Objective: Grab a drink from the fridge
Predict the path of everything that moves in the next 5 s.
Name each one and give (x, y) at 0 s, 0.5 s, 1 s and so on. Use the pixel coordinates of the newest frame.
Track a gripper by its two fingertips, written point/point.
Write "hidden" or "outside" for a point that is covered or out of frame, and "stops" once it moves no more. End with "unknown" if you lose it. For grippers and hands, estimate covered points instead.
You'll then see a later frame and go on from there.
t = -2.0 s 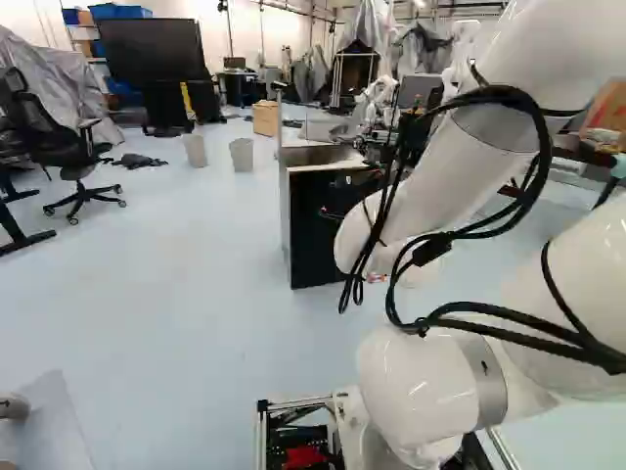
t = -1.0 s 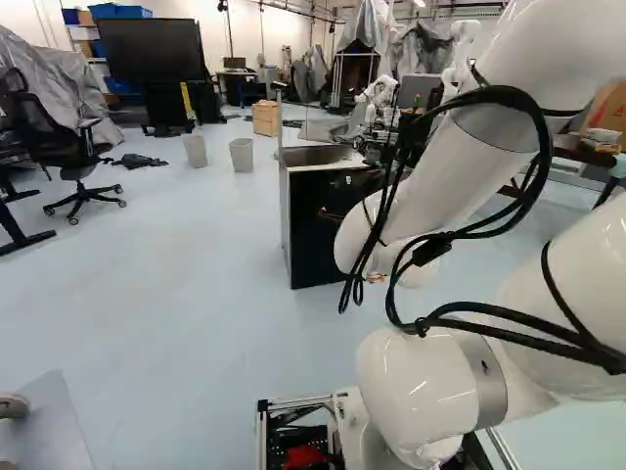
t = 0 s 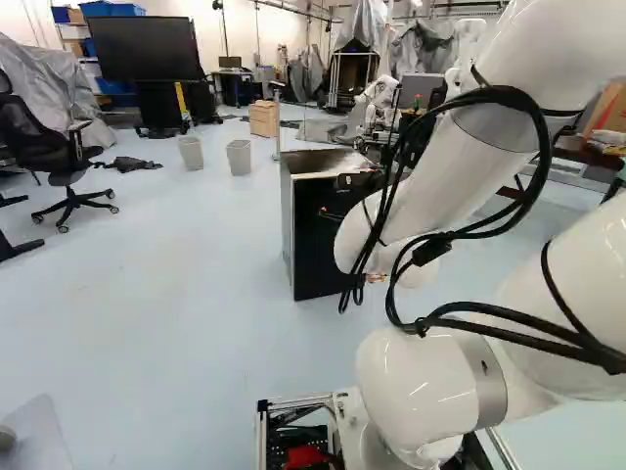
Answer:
black mini fridge door: (338, 237) (349, 243) (359, 248) (369, 254) stops
robot's right gripper: (324, 211)/(366, 209) (324, 211)/(366, 209) (324, 211)/(366, 209) (324, 211)/(366, 209) (324, 211)/(366, 209) (324, 211)/(366, 209) (321, 210)/(363, 208) (317, 202)/(359, 203) stops

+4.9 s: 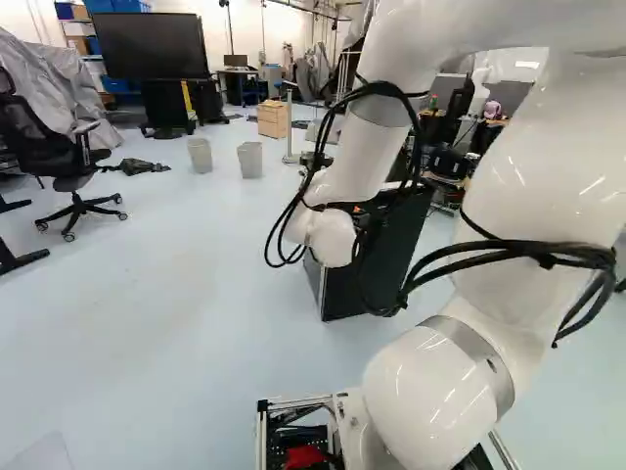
robot's right gripper: (315, 199)/(354, 210) (314, 202)/(353, 214) (314, 204)/(351, 216) (311, 205)/(347, 217) (314, 202)/(348, 214) (318, 200)/(352, 213) (325, 199)/(358, 213) (329, 198)/(361, 213) (333, 198)/(365, 213) (336, 199)/(368, 214) (339, 201)/(372, 216)

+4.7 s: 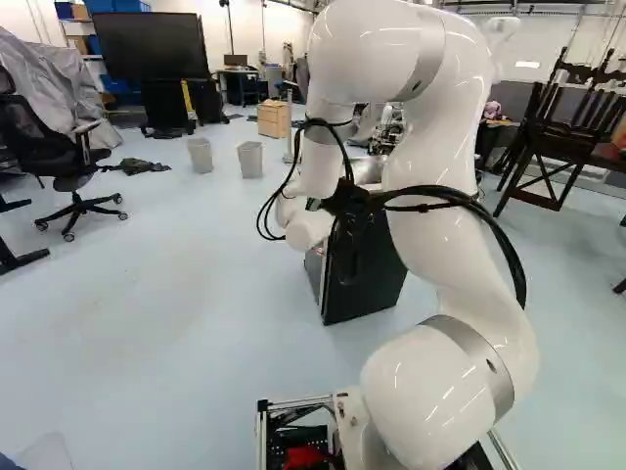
black mini fridge door: (372, 256) (376, 262) (379, 266) (379, 267) (379, 267) (382, 269) (386, 272) (389, 274) (396, 277) (403, 280) (410, 283)
robot's right gripper: (337, 199)/(370, 215) (340, 202)/(373, 217) (343, 205)/(377, 220) (347, 209)/(383, 225) (354, 214)/(391, 231) (362, 219)/(400, 237) (370, 224)/(410, 243) (382, 229)/(423, 251) (395, 235)/(437, 259) (410, 241)/(453, 268) (427, 246)/(469, 278)

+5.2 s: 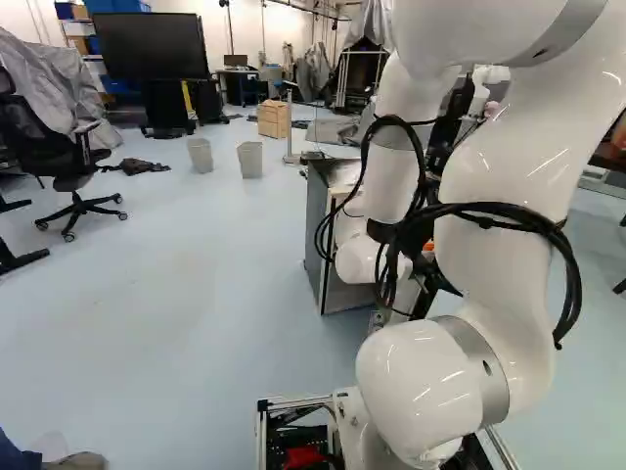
black mini fridge door: (414, 283) (425, 285) (435, 286) (442, 285) (448, 285) (454, 284) (458, 282) (463, 281) (465, 280) stops
robot's right gripper: (434, 249)/(476, 282) (451, 252)/(491, 290) (466, 254)/(501, 293) (478, 252)/(509, 293) (489, 251)/(517, 292) (501, 249)/(525, 290) (512, 248)/(533, 289) (522, 245)/(541, 285) (533, 244)/(549, 284) (543, 243)/(556, 283) (536, 239)/(556, 279)

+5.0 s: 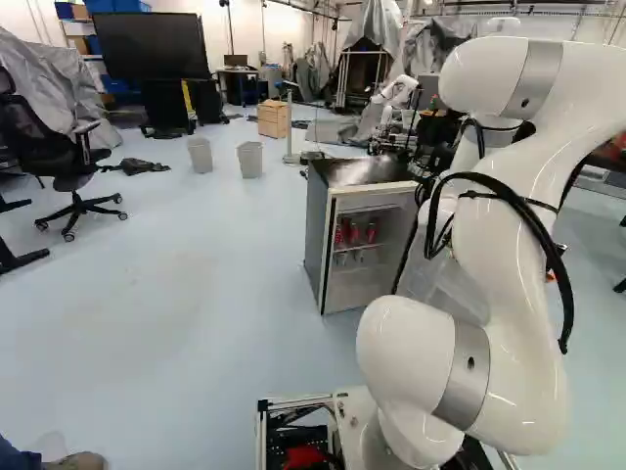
robot's right gripper: (536, 239)/(556, 279) (512, 230)/(543, 267) (480, 224)/(519, 255) (447, 222)/(490, 246) (418, 219)/(461, 236) (395, 216)/(436, 226) (372, 223)/(411, 228) (362, 231)/(399, 234) (358, 236)/(393, 238) (355, 240)/(388, 242) (352, 243)/(384, 244)

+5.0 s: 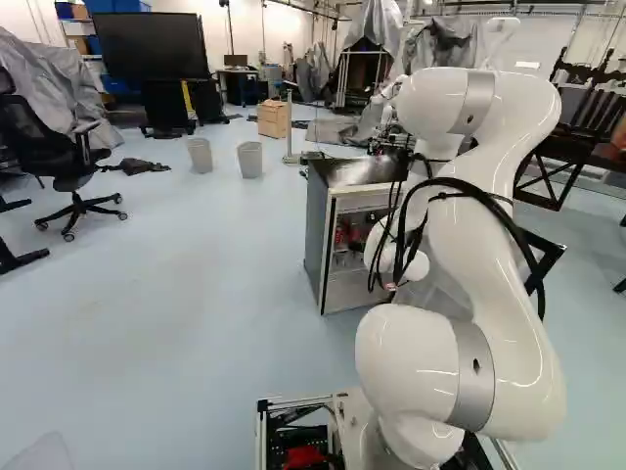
robot's right gripper: (352, 243)/(384, 244) (352, 245)/(383, 246) (355, 246)/(384, 248) (357, 246)/(385, 247) (358, 241)/(386, 243) (358, 237)/(385, 238) (358, 234)/(385, 234) (360, 233)/(386, 233) (359, 230)/(385, 230) (360, 229)/(382, 229) (366, 228)/(375, 228)

